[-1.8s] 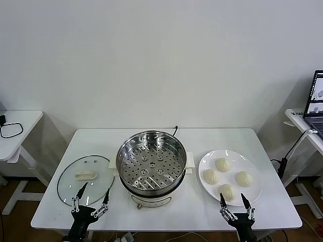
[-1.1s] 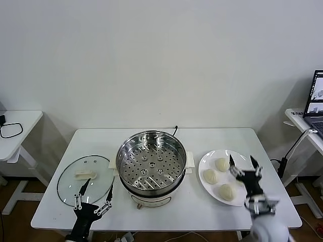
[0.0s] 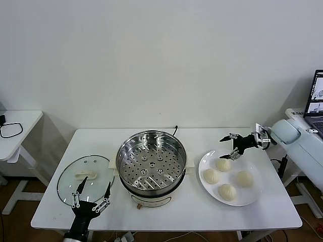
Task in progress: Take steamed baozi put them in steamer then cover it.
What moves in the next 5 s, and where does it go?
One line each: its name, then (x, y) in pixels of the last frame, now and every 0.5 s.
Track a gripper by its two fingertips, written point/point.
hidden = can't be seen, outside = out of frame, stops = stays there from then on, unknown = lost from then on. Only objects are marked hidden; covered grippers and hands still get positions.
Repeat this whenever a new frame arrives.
white steamed baozi: (223, 164) (223, 164) (223, 164) (224, 162) (216, 146) (186, 126) (162, 138) (155, 143) (153, 147) stops
robot's right gripper: (224, 145)/(225, 162) (224, 152)/(229, 167) (222, 156)/(229, 171) (223, 158)/(229, 170) (212, 132)/(222, 143) (172, 122)/(186, 130) (151, 138)/(166, 142) (146, 147)/(161, 150) (145, 143)/(164, 147) (182, 127)/(195, 142) (208, 151)/(217, 168)

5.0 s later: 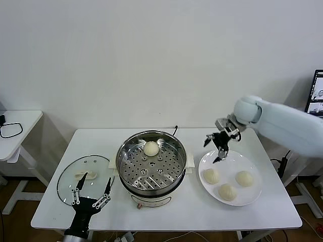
white steamed baozi: (211, 176) (211, 176) (211, 175) (211, 174) (198, 151) (180, 142) (153, 154) (136, 161) (134, 164) stops
robot's right gripper: (208, 151)/(217, 168) (210, 164)/(217, 181) (209, 168)/(216, 185) (211, 167)/(216, 180) (203, 142)/(210, 155) (168, 137)/(177, 149) (143, 150)/(151, 162) (133, 157)/(140, 170) (131, 155)/(141, 172) (165, 141)/(176, 157) (216, 153)/(228, 170)

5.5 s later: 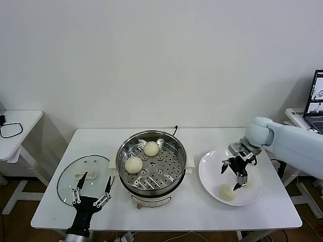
white steamed baozi: (227, 192) (227, 192) (227, 192) (221, 173) (189, 140) (161, 159) (157, 170) (153, 180) stops
robot's right gripper: (224, 175)/(236, 192) (224, 182)/(235, 200) (225, 184)/(235, 198) (217, 163)/(227, 176) (180, 136)/(194, 144) (154, 159)/(170, 160) (150, 176)/(166, 173) (145, 183)/(164, 178) (145, 165)/(167, 164) (199, 128)/(214, 142) (239, 150)/(248, 167)

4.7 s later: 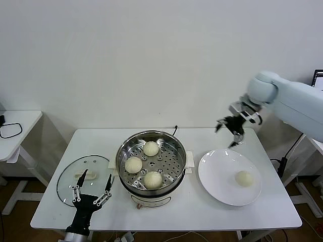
white steamed baozi: (244, 178) (244, 178) (244, 178) (244, 178) (237, 165) (208, 147) (176, 148) (169, 156) (169, 159) stops
robot's left gripper: (86, 169)/(111, 174) (85, 168)/(109, 173) (84, 169)/(109, 174) (83, 168)/(108, 173) (84, 167)/(109, 171) (86, 167)/(111, 172) (86, 167)/(111, 172) (84, 167)/(109, 172) (83, 167)/(108, 171) (82, 165)/(107, 170) (81, 161)/(106, 167)
robot's right gripper: (222, 134)/(234, 151) (242, 158)/(251, 175) (243, 168)/(251, 185) (244, 172)/(251, 187) (240, 161)/(246, 174) (203, 134)/(210, 147) (172, 143)/(180, 156) (168, 151)/(176, 164) (167, 151)/(176, 167) (160, 147)/(170, 164) (154, 105)/(152, 127)

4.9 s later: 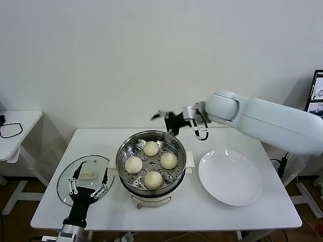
glass lid with cream handle: (86, 180) (86, 180) (86, 180) (86, 180) (86, 180) (86, 180) (84, 179) (81, 178) (83, 174) (100, 157) (118, 140)
robot's left gripper: (82, 162)/(107, 168) (77, 159)/(99, 167) (72, 166)/(84, 177) (77, 169)/(83, 180) (79, 165)/(84, 176) (82, 160)/(87, 171) (84, 157)/(88, 167) (87, 161)/(88, 164) (78, 156)/(79, 158) (65, 125)/(66, 127) (111, 116)/(113, 118)
robot's right gripper: (152, 118)/(156, 140) (199, 83)/(181, 97) (243, 124)/(222, 126) (247, 148)/(226, 148) (245, 157)/(225, 157) (245, 160)/(224, 159) (247, 160)/(226, 159) (248, 160)/(227, 159) (247, 160)/(226, 160) (247, 159)/(225, 158) (246, 157)/(225, 155)

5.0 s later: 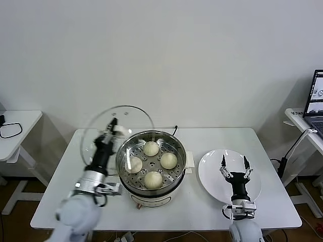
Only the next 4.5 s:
glass lid with cream handle: (118, 140) (141, 151) (151, 157) stops
robot's left gripper: (111, 116)/(113, 118) (146, 130)/(147, 132) (152, 135)/(153, 138) (154, 137)/(154, 139) (154, 138)/(154, 140) (155, 139)/(155, 141) (153, 136)/(153, 144) (148, 136)/(150, 151) (126, 132)/(135, 148) (96, 125)/(117, 135)
robot's right gripper: (246, 157)/(225, 155) (249, 157)/(228, 155) (250, 156)/(229, 154) (253, 157)/(232, 155) (254, 157)/(233, 155) (254, 157)/(233, 155) (254, 157)/(233, 154) (253, 156)/(231, 154) (250, 157)/(229, 155) (243, 161)/(223, 159)

